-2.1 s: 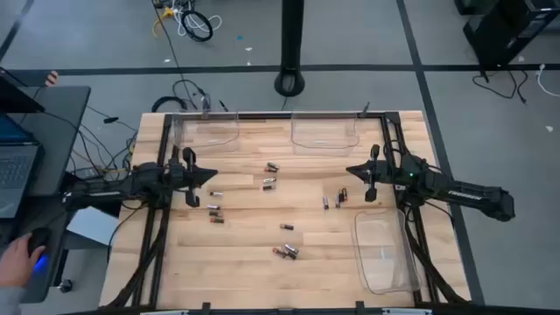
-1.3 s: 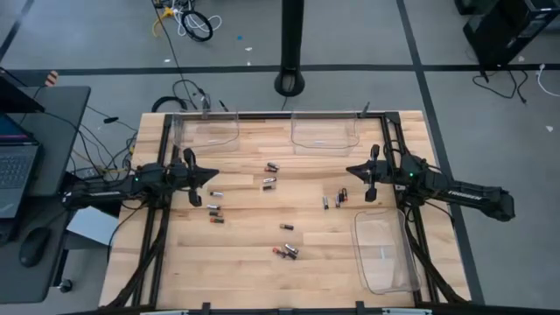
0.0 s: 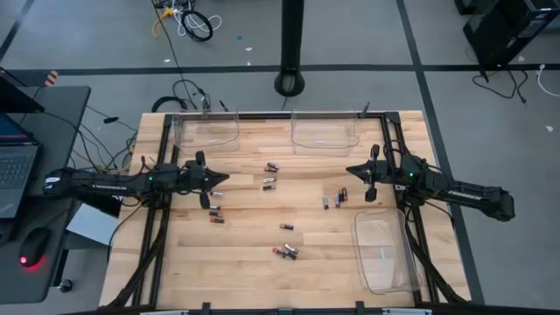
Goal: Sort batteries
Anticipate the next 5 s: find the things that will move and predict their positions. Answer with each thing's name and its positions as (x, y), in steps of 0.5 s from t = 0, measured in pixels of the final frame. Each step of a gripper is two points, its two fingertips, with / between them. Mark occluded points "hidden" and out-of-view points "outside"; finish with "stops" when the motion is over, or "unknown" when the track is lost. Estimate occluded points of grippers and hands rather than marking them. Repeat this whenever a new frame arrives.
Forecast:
black and copper battery: (286, 227) (286, 227) (286, 227) (286, 227) (286, 227) (286, 227) (286, 227) (287, 226) (295, 227) (318, 227) (319, 216)
robot's left gripper: (230, 176)/(230, 176) (230, 189)/(230, 189) (251, 206)/(251, 206) (274, 219)/(274, 221) (288, 225)/(286, 234) (284, 220)/(283, 229) (285, 221)/(283, 230) (288, 225)/(287, 227) (298, 225)/(297, 228) (318, 224)/(317, 227) (317, 215)/(316, 218)

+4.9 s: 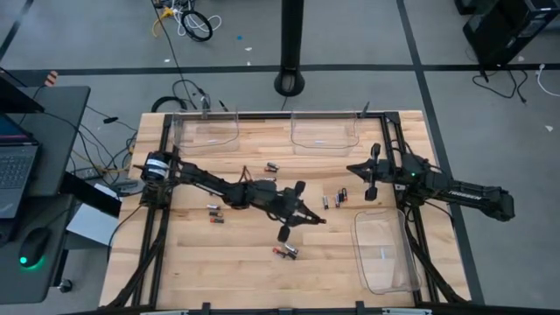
black and copper battery: (319, 220) (316, 196) (312, 172) (313, 171) (313, 171) (314, 173) (315, 174) (315, 174) (328, 173) (337, 198) hidden
robot's left gripper: (319, 218)/(318, 221) (314, 191)/(313, 195) (314, 173)/(313, 176) (315, 171)/(315, 174) (315, 171)/(314, 174) (316, 175)/(315, 178) (316, 175)/(315, 178) (317, 175)/(316, 182) (320, 177)/(319, 185) (315, 179)/(314, 187) (300, 177)/(299, 185)
robot's right gripper: (346, 167)/(346, 166) (353, 164)/(353, 163) (342, 169)/(342, 160) (321, 174)/(322, 162) (311, 179)/(313, 166) (310, 176)/(311, 171) (310, 176)/(311, 172) (311, 175)/(311, 171) (325, 172)/(325, 169) (340, 211)/(340, 207) (366, 241)/(366, 237)

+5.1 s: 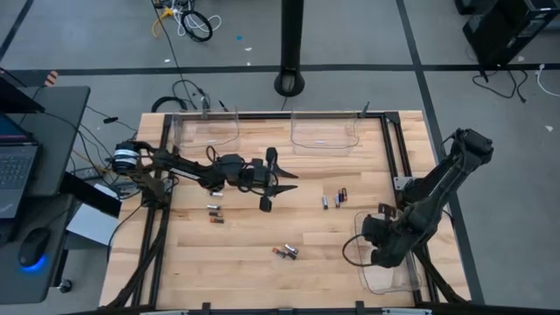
black and copper battery: hidden hidden hidden hidden (380, 241) (380, 239) (382, 238) (384, 236) (385, 233) (386, 228) (387, 225)
clear plastic container: (386, 251) (386, 251) (385, 241) (385, 239) (385, 239) (385, 239) (385, 240) (386, 243) stops
robot's left gripper: (298, 177)/(298, 186) (298, 178)/(297, 186) (298, 178)/(297, 186) (298, 178)/(297, 186) (293, 176)/(292, 184) (283, 178)/(283, 178) (270, 176)/(270, 177) (268, 175)/(268, 175) (266, 166)/(266, 166) stops
robot's right gripper: (371, 239)/(371, 236) (376, 237)/(377, 233) (375, 239)/(375, 235) (374, 246)/(374, 240) (375, 213)/(375, 213) (355, 191)/(355, 191) (363, 197)/(363, 197) (372, 203)/(372, 203) (330, 199)/(334, 194) (323, 199)/(330, 194) (320, 201)/(327, 197)

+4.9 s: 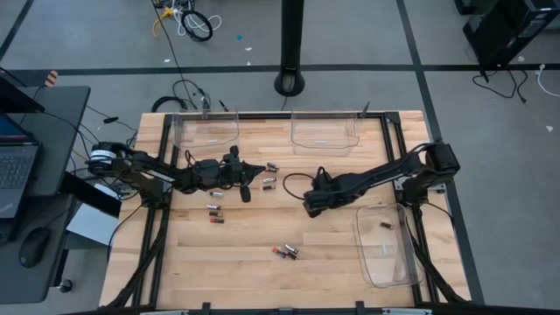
robot's right gripper: (320, 200)/(327, 197) (320, 202)/(326, 198) (318, 202)/(321, 200) (310, 166)/(312, 164) (314, 127)/(316, 125) (316, 131)/(318, 129) (315, 134)/(318, 132) (320, 130)/(323, 128) (310, 151)/(310, 150) (301, 172)/(301, 170) (295, 174)/(295, 173)

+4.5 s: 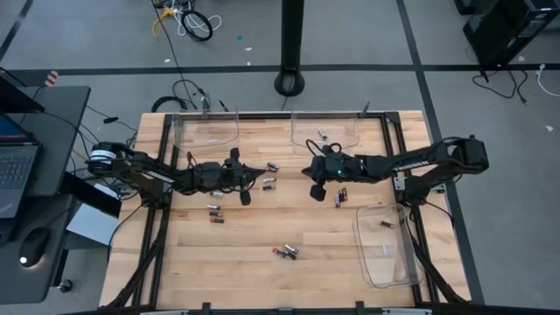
robot's left gripper: (266, 171)/(266, 171) (265, 171)/(266, 171) (265, 171)/(266, 172) (265, 171)/(266, 172) (265, 171)/(266, 172) (272, 180)/(272, 180) (271, 184)/(271, 184) (267, 179)/(267, 179) (264, 178)/(265, 182) (268, 171)/(269, 177) (266, 168)/(267, 174)
robot's right gripper: (301, 172)/(301, 170) (295, 174)/(295, 173) (294, 179)/(294, 179) (292, 179)/(292, 179) (293, 180)/(293, 180) (294, 181)/(294, 181) (299, 183)/(299, 183) stops

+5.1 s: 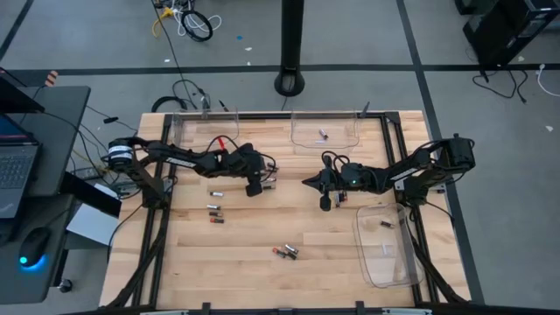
robot's left gripper: (265, 167)/(267, 174) (265, 165)/(267, 175) (267, 167)/(268, 178) (268, 172)/(269, 177) (268, 170)/(268, 173) (266, 157)/(266, 159) (219, 132)/(221, 134) (209, 135)/(210, 136) stops

